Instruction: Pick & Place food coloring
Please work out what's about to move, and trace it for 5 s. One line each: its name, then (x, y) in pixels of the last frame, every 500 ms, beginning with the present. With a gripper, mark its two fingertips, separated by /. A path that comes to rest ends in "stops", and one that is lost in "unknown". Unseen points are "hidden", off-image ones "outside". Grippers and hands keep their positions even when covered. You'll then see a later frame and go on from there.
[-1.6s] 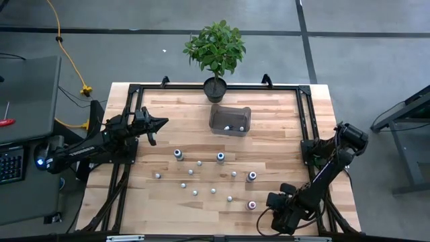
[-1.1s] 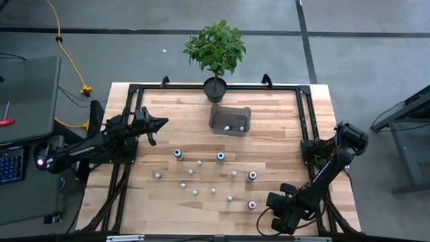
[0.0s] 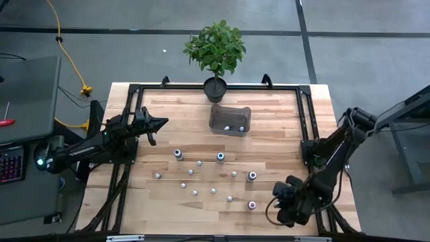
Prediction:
small white-capped food coloring bottle: hidden hidden (241, 149) (238, 135) (235, 117) (234, 109) hidden hidden hidden hidden hidden
robot's right gripper: (276, 206)/(277, 203) (259, 180)/(260, 177) (244, 159)/(245, 156) (236, 134)/(236, 132) (233, 113)/(234, 111) (234, 108)/(235, 106) (237, 121)/(239, 119) (241, 121)/(242, 119) stops

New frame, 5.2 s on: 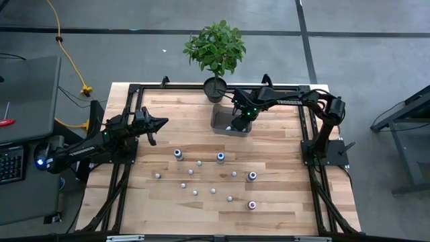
robot's right gripper: (243, 123)/(245, 121) (242, 123)/(245, 120) (242, 123)/(245, 120) (241, 116)/(244, 112) (249, 129)/(249, 123) (244, 154)/(244, 148) (240, 174)/(240, 168) (236, 172)/(235, 166) (233, 174)/(233, 166) (232, 175)/(238, 166) (231, 175)/(238, 168)

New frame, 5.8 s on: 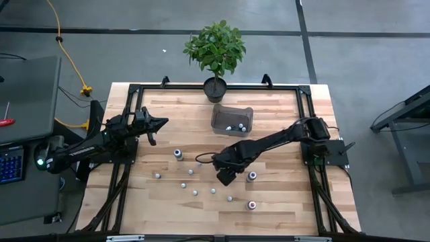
robot's right gripper: (231, 176)/(237, 170) (232, 175)/(237, 170) (234, 174)/(236, 172) (234, 174)/(236, 172) (231, 174)/(233, 172) (239, 167)/(241, 166) (251, 140)/(253, 139) (244, 123)/(245, 122) (246, 114)/(248, 113) (245, 116)/(247, 115) (245, 119)/(246, 117)

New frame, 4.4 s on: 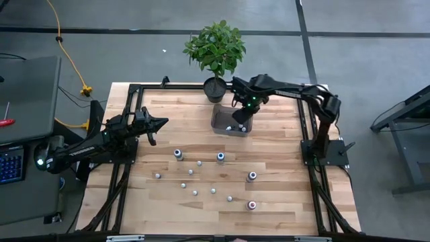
robot's right gripper: (246, 117)/(247, 116) (245, 118)/(246, 117) (246, 118)/(247, 117) (246, 121)/(246, 119) (246, 122)/(247, 120) (246, 123)/(247, 119) (248, 120)/(250, 114) (255, 123)/(257, 117) (257, 139)/(258, 132) (253, 161)/(252, 153) (237, 174)/(236, 166)

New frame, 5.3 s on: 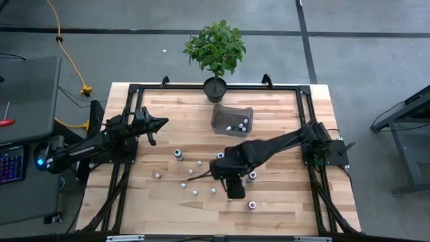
robot's right gripper: (229, 183)/(228, 174) (230, 196)/(232, 189) (229, 201)/(233, 195) (229, 200)/(234, 194) (228, 199)/(233, 193) (226, 201)/(232, 196) (227, 200)/(231, 196) (229, 199)/(231, 197) (231, 198)/(232, 196) (236, 182)/(238, 180) (235, 148)/(237, 145)

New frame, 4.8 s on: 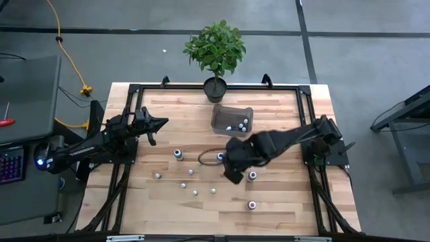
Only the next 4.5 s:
robot's right gripper: (237, 161)/(239, 159) (235, 130)/(236, 128) (240, 117)/(241, 114) (239, 118)/(240, 116) (240, 116)/(242, 114) (241, 120)/(242, 118) (241, 120)/(243, 119) (241, 121)/(243, 119) (240, 121)/(243, 118) (241, 116)/(244, 112)

